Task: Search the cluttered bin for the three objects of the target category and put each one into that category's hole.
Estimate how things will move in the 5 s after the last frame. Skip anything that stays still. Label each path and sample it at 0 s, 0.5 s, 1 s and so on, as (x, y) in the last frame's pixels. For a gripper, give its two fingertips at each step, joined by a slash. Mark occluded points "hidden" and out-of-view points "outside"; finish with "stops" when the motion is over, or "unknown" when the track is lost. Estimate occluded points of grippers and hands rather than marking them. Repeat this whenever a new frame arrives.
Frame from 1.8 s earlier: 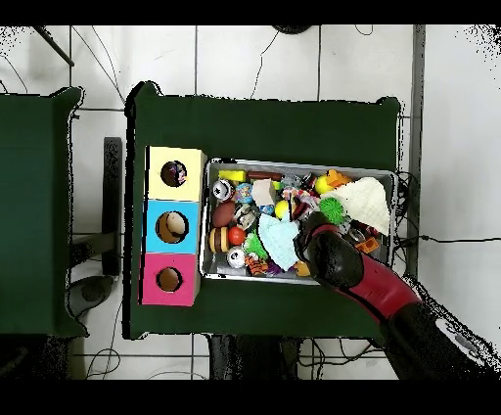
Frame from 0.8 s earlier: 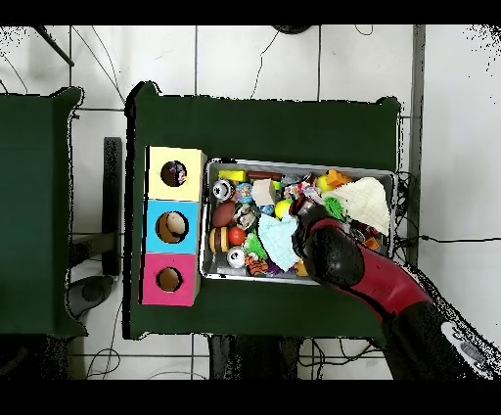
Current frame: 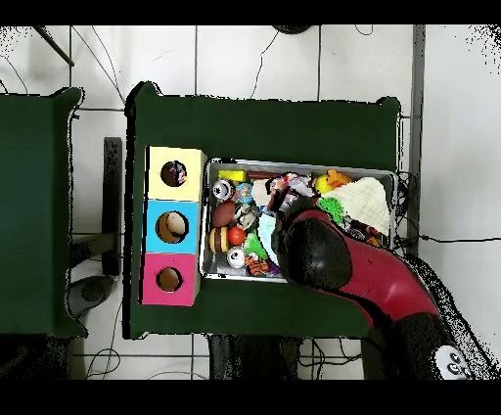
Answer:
floral patterned cloth: (290, 190) (243, 192) (229, 180) (224, 166) (215, 154) (208, 148) (205, 148) (197, 157) (193, 163) (193, 164) (181, 168)
gripper: (298, 190)/(298, 190) (249, 191)/(249, 191) (228, 181)/(228, 181) (229, 163)/(229, 163) (217, 149)/(217, 149) (214, 143)/(214, 143) (209, 144)/(209, 144) (198, 157)/(198, 157) (197, 165)/(197, 165) (195, 165)/(195, 165) (180, 168)/(180, 168)

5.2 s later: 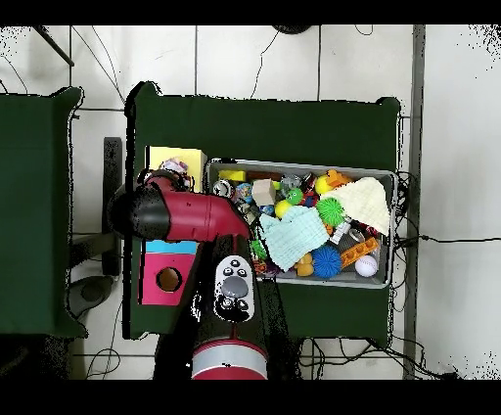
gripper: (175, 173)/(175, 173) (177, 174)/(177, 174) (182, 180)/(182, 180) (181, 180)/(181, 180) (180, 179)/(180, 179) (179, 178)/(179, 178) (176, 177)/(192, 181) (177, 180)/(193, 183) (176, 181)/(192, 185) (174, 181)/(191, 185) (172, 186)/(189, 190)

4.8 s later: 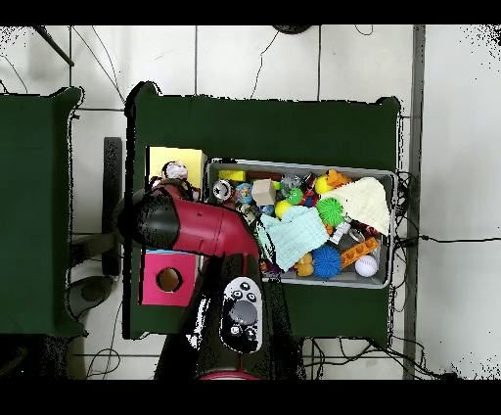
gripper: (174, 181)/(191, 185) (171, 189)/(188, 194) (171, 190)/(188, 195) (174, 192)/(187, 196) (180, 195)/(180, 195) (175, 193)/(175, 193) (167, 187)/(167, 187) (166, 177)/(166, 177) (173, 174)/(173, 174) (179, 176)/(179, 176) (180, 177)/(180, 177)

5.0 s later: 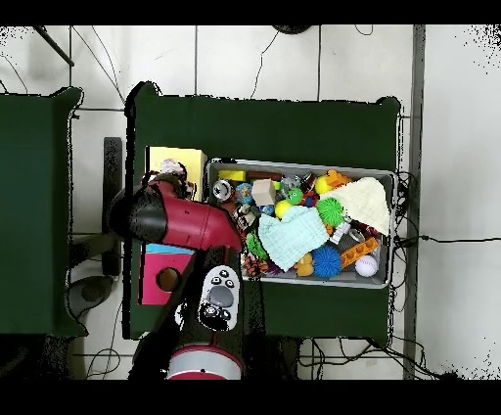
gripper: (180, 176)/(180, 176) (181, 176)/(181, 176) (184, 172)/(184, 172) (202, 162)/(202, 162) (203, 162)/(203, 162) (199, 161)/(199, 161) (184, 162)/(184, 162) (171, 166)/(171, 166) (178, 167)/(178, 167) (182, 169)/(182, 169) (182, 171)/(182, 171)

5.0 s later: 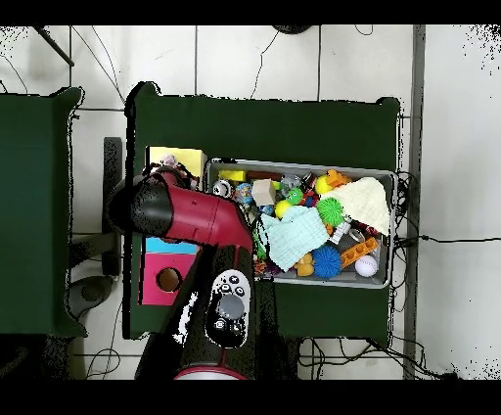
gripper: (182, 171)/(182, 171) (180, 169)/(180, 169) (182, 168)/(182, 168) (175, 174)/(175, 174) (180, 179)/(180, 179) (187, 174)/(187, 174) (186, 171)/(186, 171) (197, 157)/(197, 157) (197, 152)/(197, 152) (181, 157)/(181, 157) (173, 160)/(173, 160)

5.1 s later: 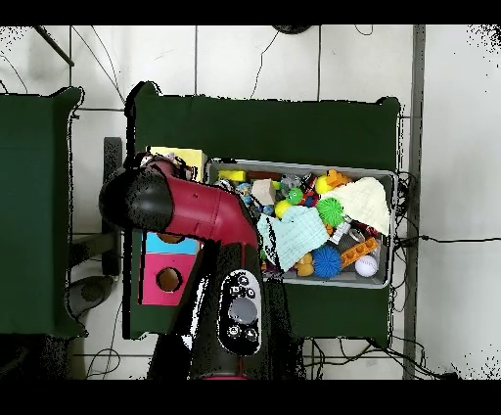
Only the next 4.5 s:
gripper: (173, 160)/(173, 160) (179, 163)/(179, 163) (182, 165)/(182, 165) (183, 171)/(183, 171) (185, 172)/(185, 172) (183, 167)/(183, 167) (176, 158)/(176, 158) (189, 145)/(189, 145) (223, 135)/(223, 135) (246, 138)/(246, 138)

